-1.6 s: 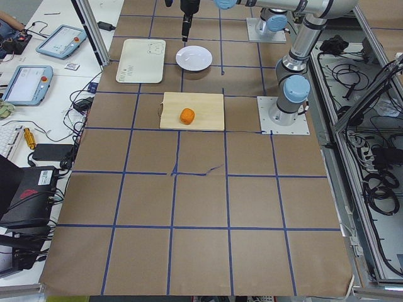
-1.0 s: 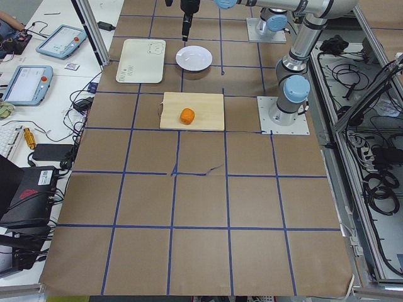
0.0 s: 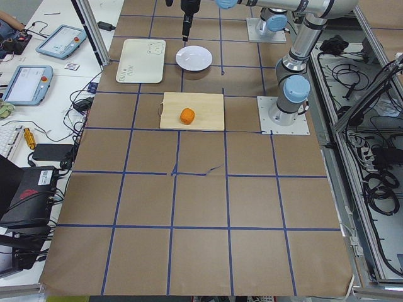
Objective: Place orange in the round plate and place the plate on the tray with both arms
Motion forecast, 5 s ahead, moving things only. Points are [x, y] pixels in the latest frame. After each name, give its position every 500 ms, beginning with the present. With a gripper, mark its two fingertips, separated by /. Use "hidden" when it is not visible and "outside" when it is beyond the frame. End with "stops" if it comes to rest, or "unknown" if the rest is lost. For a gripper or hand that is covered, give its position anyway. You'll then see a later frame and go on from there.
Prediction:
orange: [187, 116] [187, 116] [187, 116] [187, 116] [187, 116] [187, 116] [187, 115] [186, 105] [184, 77] [186, 56] [190, 55]
robot's left gripper: [186, 43]/[188, 30] [187, 47]/[189, 35] [185, 68]/[186, 55] [189, 107]/[192, 94] [186, 119]/[194, 106] [184, 124]/[192, 111] [184, 124]/[190, 114] [183, 116]/[187, 107] [180, 84]/[180, 75] [188, 61]/[185, 53] [196, 57]/[192, 49]

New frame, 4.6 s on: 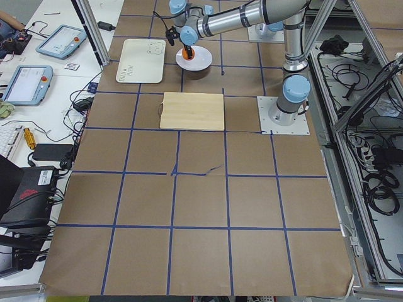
robot's left gripper: [191, 59]/[187, 51] [196, 58]/[193, 50] [195, 60]/[191, 49] [184, 57]/[181, 44] [186, 49]/[185, 36] [188, 36]/[187, 23] [186, 34]/[186, 22] [187, 35]/[188, 23] [190, 37]/[191, 24] stops
robot's right gripper: outside outside outside outside outside [185, 17]/[187, 14] [188, 42]/[190, 40] [189, 51]/[191, 50] [190, 53]/[193, 51] [191, 55]/[193, 53] [192, 56]/[195, 54]

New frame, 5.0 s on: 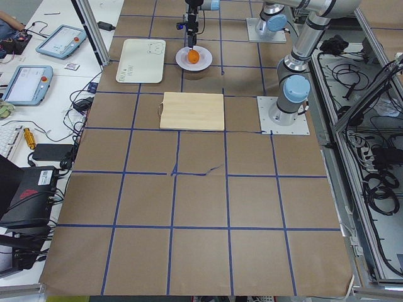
orange: [193, 57] [194, 57] [190, 56] [184, 55] [172, 53] [154, 51] [136, 48] [135, 50] stops
white round plate: [194, 58] [194, 58] [192, 57] [190, 54] [179, 52] [161, 49] [143, 47] [142, 49] stops
robot's right gripper: [192, 56]/[195, 54] [195, 58]/[196, 57] [197, 57]/[197, 56] [195, 53]/[195, 53] [185, 47]/[185, 47] [160, 40]/[161, 40] [149, 44]/[149, 44] [148, 47]/[149, 47] [144, 38]/[149, 34] [156, 20]/[159, 12] [175, 3]/outside

